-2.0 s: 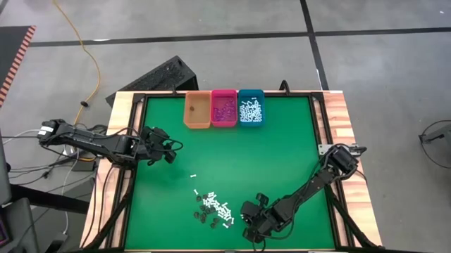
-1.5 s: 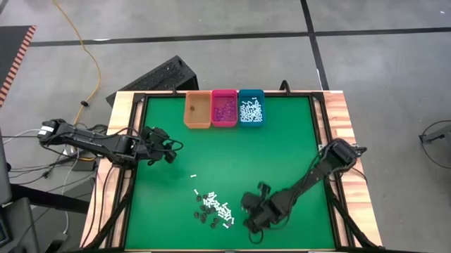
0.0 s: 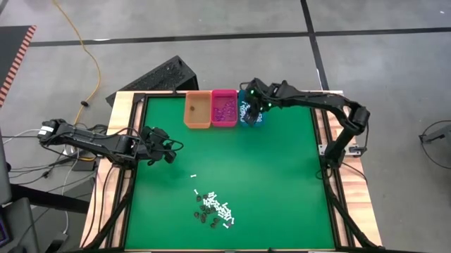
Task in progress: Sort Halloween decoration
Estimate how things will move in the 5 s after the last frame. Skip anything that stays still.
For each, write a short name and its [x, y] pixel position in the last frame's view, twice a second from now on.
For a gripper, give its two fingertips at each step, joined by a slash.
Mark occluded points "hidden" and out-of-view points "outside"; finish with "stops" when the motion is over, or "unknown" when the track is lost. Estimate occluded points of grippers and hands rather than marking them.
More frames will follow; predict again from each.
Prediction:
robot's left gripper: [170, 137]/[175, 141] [170, 137]/[175, 141] [171, 138]/[176, 142] [172, 139]/[176, 144] [168, 132]/[172, 136] [168, 133]/[172, 137] [169, 132]/[173, 136] [173, 134]/[177, 138] [169, 129]/[173, 133] [175, 131]/[178, 135] [182, 143]/[185, 148]
robot's right gripper: [245, 115]/[249, 110] [221, 179]/[220, 172] [214, 212]/[212, 205] [212, 210]/[210, 203] [217, 195]/[214, 188] [213, 191]/[211, 183] [214, 197]/[213, 190] [220, 206]/[218, 198] [226, 206]/[225, 197] [230, 222]/[230, 214] [229, 231]/[230, 221]

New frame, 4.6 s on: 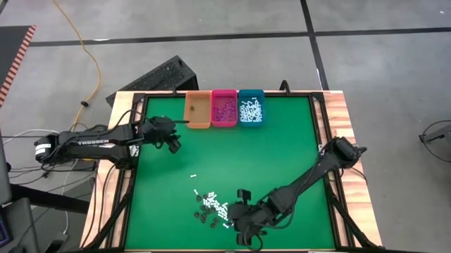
white miniature bone: hidden hidden hidden hidden [252, 182] [249, 174] [245, 166] [241, 159] [239, 153] [237, 148] [237, 149]
robot's left gripper: [176, 131]/[180, 135] [183, 145]/[185, 150] [183, 154]/[185, 159] [182, 156]/[185, 161] stops
robot's right gripper: [229, 225]/[229, 216] [228, 229]/[230, 218] [230, 231]/[231, 221] [229, 227]/[231, 219] [227, 221]/[228, 219] [224, 215]/[224, 215] [219, 196]/[219, 195] [221, 223]/[221, 221] [222, 222]/[223, 216] [221, 223]/[222, 215] [223, 217]/[224, 215]

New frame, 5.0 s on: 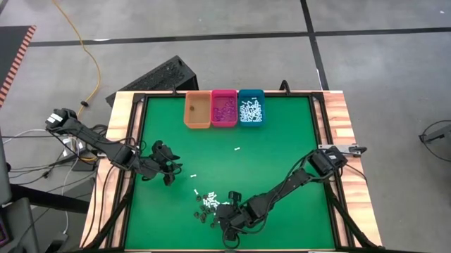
robot's right gripper: [223, 217]/[224, 215] [224, 215]/[224, 215] [222, 181]/[222, 181] [221, 110]/[221, 109] [216, 135]/[216, 133] [218, 141]/[220, 132] [221, 139]/[223, 132] [222, 140]/[222, 140] [218, 143]/[218, 143] [221, 112]/[221, 110] [230, 132]/[231, 126]

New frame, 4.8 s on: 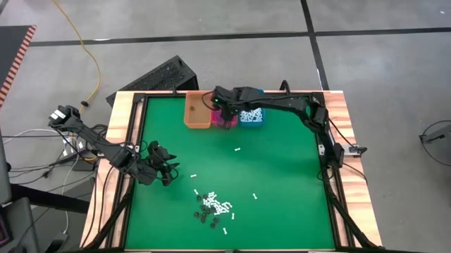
white miniature bone: [237, 149] hidden [237, 149] [237, 149] [237, 149] hidden [245, 174] [252, 202] [259, 230] stops
robot's right gripper: [224, 115]/[227, 109] [232, 141]/[233, 136] [234, 150]/[235, 146] [238, 151]/[239, 143] [234, 153]/[236, 145] [237, 152]/[237, 151] [234, 145]/[234, 145] [245, 150]/[246, 147] [269, 211]/[269, 210] [259, 232]/[260, 230] [250, 243]/[255, 233]

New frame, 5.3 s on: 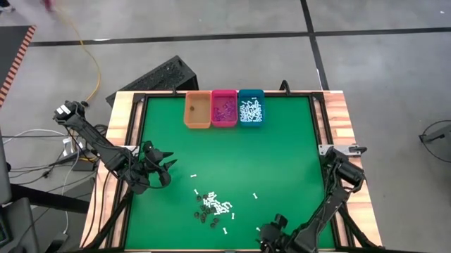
white miniature bone: [259, 230] [259, 230] [259, 230] hidden hidden hidden hidden hidden [248, 111] stops
robot's left gripper: [175, 154]/[177, 160] [174, 154]/[177, 160] [174, 153]/[177, 159] [174, 153]/[177, 159] [174, 153]/[177, 159] [174, 153]/[177, 159] [174, 153]/[177, 159] [174, 156]/[177, 161] [174, 157]/[177, 163] [176, 165]/[178, 171] [176, 166]/[178, 172]
robot's right gripper: [255, 239]/[260, 229] [257, 232]/[262, 222] [260, 232]/[263, 226] [260, 227]/[260, 227] [250, 208]/[250, 208] [240, 153]/[240, 152] [256, 101]/[256, 101] [250, 112]/[255, 107] [255, 169]/[258, 162] [252, 193]/[255, 187] [255, 194]/[259, 187]

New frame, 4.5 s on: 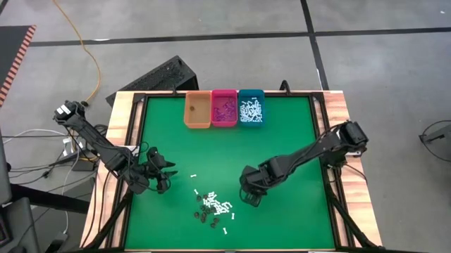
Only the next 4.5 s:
robot's right gripper: [252, 193]/[255, 187] [255, 194]/[259, 187] [254, 196]/[259, 187] [254, 200]/[259, 192] [258, 194]/[258, 194] [253, 189]/[253, 189] [249, 140]/[250, 140] [251, 112]/[254, 110] [234, 144]/[238, 138] [235, 195]/[240, 190]

